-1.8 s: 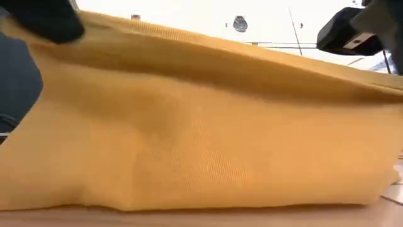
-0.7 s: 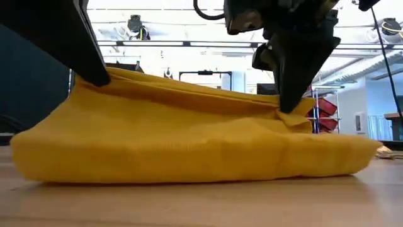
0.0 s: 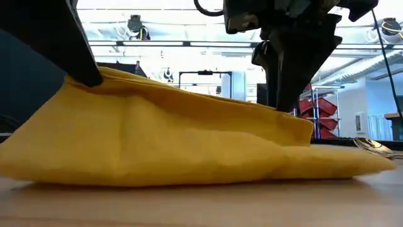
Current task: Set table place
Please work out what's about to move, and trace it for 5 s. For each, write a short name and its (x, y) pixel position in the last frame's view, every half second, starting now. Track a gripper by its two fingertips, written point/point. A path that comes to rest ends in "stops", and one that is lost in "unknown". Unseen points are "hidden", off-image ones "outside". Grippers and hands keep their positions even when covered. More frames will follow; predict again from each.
yellow cloth napkin: (173, 142) (167, 148) (192, 165) stops
left gripper: (94, 85)/(99, 81) (85, 90)/(90, 85) (74, 104)/(82, 98) (96, 96)/(103, 92) (107, 111)/(111, 107) (96, 95)/(102, 92) (108, 120)/(116, 116) (97, 118)/(117, 114) (82, 116)/(117, 114) (75, 110)/(115, 115) (74, 108)/(115, 117)
right gripper: (285, 112)/(272, 111) (308, 112)/(296, 115) (319, 89)/(297, 99) (271, 113)/(261, 112) (252, 116)/(247, 114) (257, 109)/(251, 105) (247, 127)/(243, 125) (239, 130)/(231, 128) (242, 134)/(229, 131) (242, 135)/(225, 132) (243, 138)/(224, 135)

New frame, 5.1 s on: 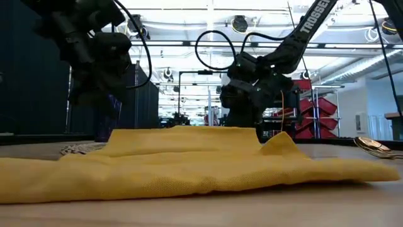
yellow cloth napkin: (192, 165) (205, 167) (247, 173) stops
round woven placemat: (176, 151) (181, 151) (196, 153) stops
left gripper: (74, 108)/(115, 118) (74, 109)/(115, 119) (75, 109)/(115, 119) (79, 109)/(123, 117) (84, 123)/(138, 123) (89, 134)/(151, 129) (94, 135)/(151, 131) (97, 135)/(140, 134) (109, 135)/(138, 134) (120, 135)/(137, 134) (135, 131)/(144, 129)
right gripper: (244, 139)/(224, 136) (246, 138)/(229, 135) (258, 134)/(230, 130) (261, 133)/(233, 129) (260, 134)/(234, 130) (259, 135)/(234, 131) (259, 135)/(234, 131) (259, 135)/(234, 131) (259, 135)/(234, 131) (259, 135)/(234, 131) (256, 135)/(237, 131)

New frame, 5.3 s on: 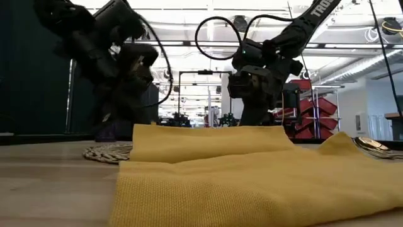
yellow cloth napkin: (250, 173) (242, 163) (236, 154) (239, 160) (242, 165) (246, 169) (247, 171) (246, 171) stops
left gripper: (146, 126)/(152, 125) (168, 78)/(173, 76) (162, 46)/(166, 43) (156, 62)/(160, 58) (150, 77)/(155, 74) (142, 97)/(147, 94) (152, 113)/(157, 110) (158, 119)/(163, 116) (159, 120)/(164, 117) (159, 122)/(163, 119) (159, 124)/(163, 121)
right gripper: (252, 134)/(239, 132) (258, 107)/(249, 105) (274, 109)/(264, 106) (260, 116)/(252, 113) (246, 122)/(239, 120) (241, 128)/(234, 125) (246, 132)/(239, 130) (261, 134)/(251, 132) (257, 135)/(246, 132) (247, 135)/(236, 132) (238, 136)/(228, 132)

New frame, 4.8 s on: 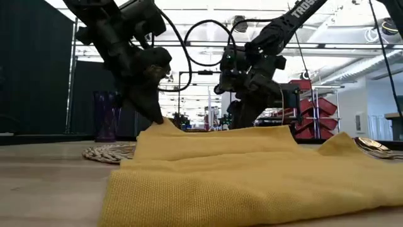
yellow cloth napkin: (244, 172) (244, 172) (244, 171) (245, 172) (245, 172) (245, 172) (245, 172) (245, 171) (244, 167) (241, 155) (238, 141)
round woven placemat: (198, 153) (202, 153) (211, 152) (216, 152) stops
left gripper: (159, 124)/(163, 121) (159, 124)/(163, 121) (159, 124)/(163, 121) (159, 124)/(163, 121) (159, 124)/(163, 121) (159, 124)/(163, 121) (159, 124)/(163, 121) (160, 121)/(165, 118) (167, 101)/(171, 98) (168, 59)/(172, 56) (167, 20)/(172, 18)
right gripper: (239, 136)/(229, 132) (242, 135)/(232, 132) (251, 134)/(243, 132) (255, 133)/(249, 131) (256, 133)/(251, 131) (257, 133)/(252, 131) (258, 133)/(252, 131) (257, 131)/(252, 128) (257, 117)/(253, 113) (277, 95)/(272, 91) (295, 69)/(291, 65)

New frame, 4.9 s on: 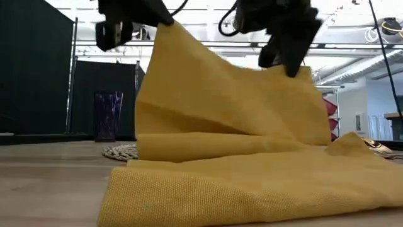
yellow cloth napkin: (238, 145) (240, 126) (252, 113) (257, 107) (255, 105) (263, 107) (264, 123) (264, 144) (264, 161) (259, 166) (255, 171)
left gripper: (168, 25)/(173, 22) (164, 2)/(169, 1) outside outside outside outside outside outside (143, 118)/(152, 110) (152, 119)/(161, 111) (160, 120)/(169, 112)
right gripper: (292, 77)/(288, 73) (307, 39)/(303, 35) outside outside outside (402, 22)/(402, 16) (385, 42)/(382, 37) (362, 67)/(355, 62) (343, 85)/(333, 82) (337, 74)/(324, 76) (332, 62)/(316, 70)

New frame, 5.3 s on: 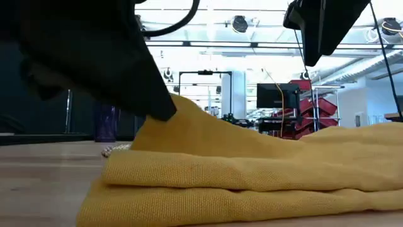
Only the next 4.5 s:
left gripper: (166, 120)/(174, 112) (155, 98)/(164, 91) (145, 76)/(153, 69) (139, 59)/(147, 54) (152, 88)/(166, 70) (131, 100)/(146, 86) (141, 101)/(156, 93) (166, 125)/(182, 117) (164, 173)/(186, 165) (148, 221)/(178, 213)
right gripper: (328, 55)/(310, 66) (355, 63)/(343, 72) (382, 72)/(377, 77) (402, 85)/(402, 88) outside outside outside outside (402, 102)/(402, 103) (402, 142)/(402, 139)

